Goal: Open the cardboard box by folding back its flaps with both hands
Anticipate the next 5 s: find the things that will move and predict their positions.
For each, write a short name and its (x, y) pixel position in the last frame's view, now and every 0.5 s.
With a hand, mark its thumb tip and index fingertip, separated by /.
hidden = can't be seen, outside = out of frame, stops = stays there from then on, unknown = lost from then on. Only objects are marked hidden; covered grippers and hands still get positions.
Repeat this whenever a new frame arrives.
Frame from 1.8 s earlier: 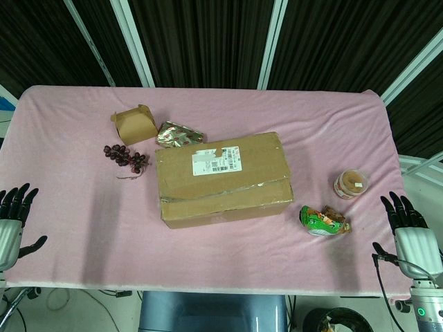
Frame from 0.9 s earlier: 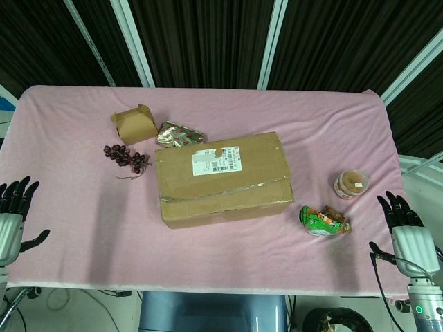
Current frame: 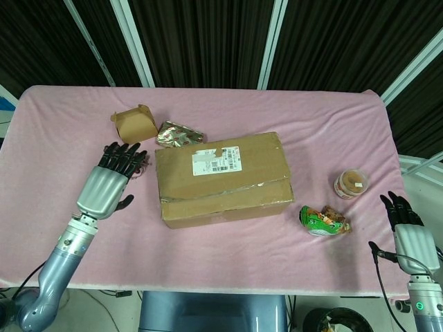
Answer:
large brown cardboard box: (224, 180) (224, 180) (224, 180) (224, 180) (222, 169) (223, 173) stops
left robot hand: (132, 196)/(146, 151) (159, 204)/(176, 163) (173, 201)/(189, 166) (175, 177)/(195, 143) (159, 131)/(176, 90) (139, 123)/(152, 81) (109, 146)/(112, 99) (68, 196)/(59, 148) (49, 225)/(35, 180) (50, 224)/(35, 178) (49, 222)/(33, 177)
right robot hand: (370, 242)/(381, 196) (368, 241)/(381, 195) (368, 242)/(381, 196) (369, 243)/(383, 196) (369, 243)/(383, 196) (370, 243)/(385, 197) (373, 242)/(387, 196) (373, 237)/(387, 192) (377, 210)/(368, 176) (308, 164)/(289, 141) (268, 144)/(250, 129)

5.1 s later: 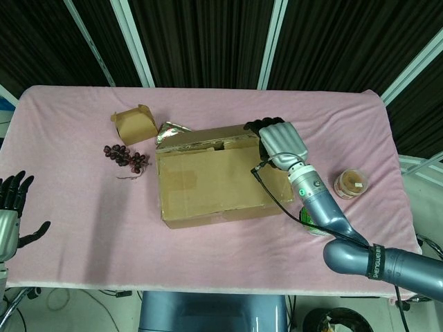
right robot hand: (261, 142)/(244, 128) (261, 145)/(248, 137) (264, 149)/(255, 145) (264, 150)/(255, 146) (263, 150)/(253, 146) (264, 151)/(257, 145) (263, 152)/(256, 146) (263, 153)/(256, 149) (267, 158)/(260, 155) (273, 166)/(265, 163) (280, 168)/(272, 163)

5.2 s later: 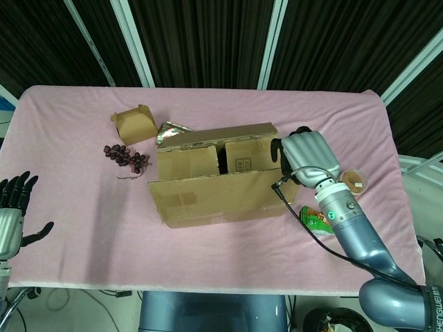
large brown cardboard box: (224, 176) (224, 176) (225, 177) (226, 182) (226, 191) stops
left robot hand: (53, 223)/(37, 176) (54, 223)/(38, 177) (53, 223)/(38, 177) (52, 223)/(38, 177) (52, 223)/(39, 177) (53, 219)/(42, 174) (66, 203)/(66, 163) (124, 172)/(145, 147) (187, 170)/(209, 154) (214, 179)/(232, 168) (225, 188)/(240, 180)
right robot hand: (283, 167)/(275, 161) (294, 178)/(286, 173) (307, 192)/(299, 188) (317, 200)/(308, 195) (319, 201)/(307, 194) (344, 209)/(343, 164) (384, 212)/(402, 167) (380, 213)/(398, 172) (378, 212)/(397, 172) (377, 212)/(396, 172) (376, 212)/(394, 173)

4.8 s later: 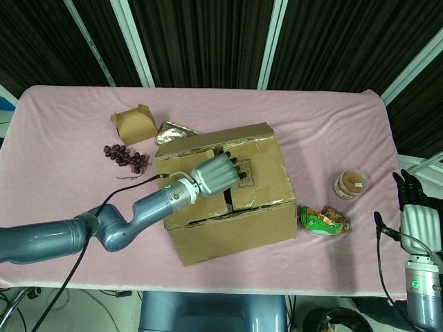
large brown cardboard box: (226, 193) (226, 193) (225, 193) (224, 194) (223, 194) (216, 194) stops
left robot hand: (227, 185)/(245, 176) (223, 192)/(233, 187) (221, 185)/(229, 181) (209, 181)/(220, 176) (186, 180)/(196, 172) (156, 187)/(168, 174) (111, 192)/(127, 177) (82, 191)/(97, 142) (49, 213)/(40, 167) (31, 226)/(7, 181) (31, 224)/(7, 180)
right robot hand: (376, 212)/(394, 173) (376, 211)/(393, 173) (376, 211)/(392, 174) (375, 212)/(390, 174) (376, 212)/(391, 174) (377, 212)/(392, 174) (375, 213)/(390, 176) (374, 213)/(388, 176) (350, 197)/(345, 164) (311, 189)/(289, 162) (243, 198)/(227, 181)

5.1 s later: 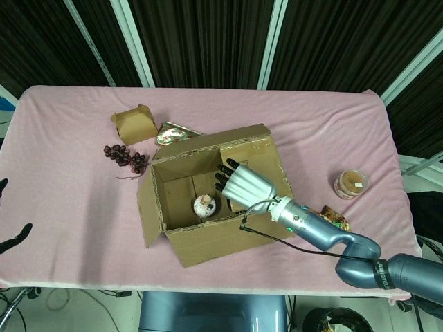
large brown cardboard box: (218, 195) (218, 195) (218, 195) (218, 195) (218, 195) (218, 194) (219, 189) (221, 186) (223, 186) (227, 185) (230, 185)
right robot hand: (229, 201)/(215, 185) (217, 201)/(207, 190) (222, 201)/(217, 186) (229, 203)/(223, 186) (233, 202)/(229, 183) (247, 187)/(241, 172) (268, 178)/(259, 163) (288, 171)/(275, 152) (298, 166)/(281, 144) (315, 167)/(296, 141) (333, 174)/(314, 147)

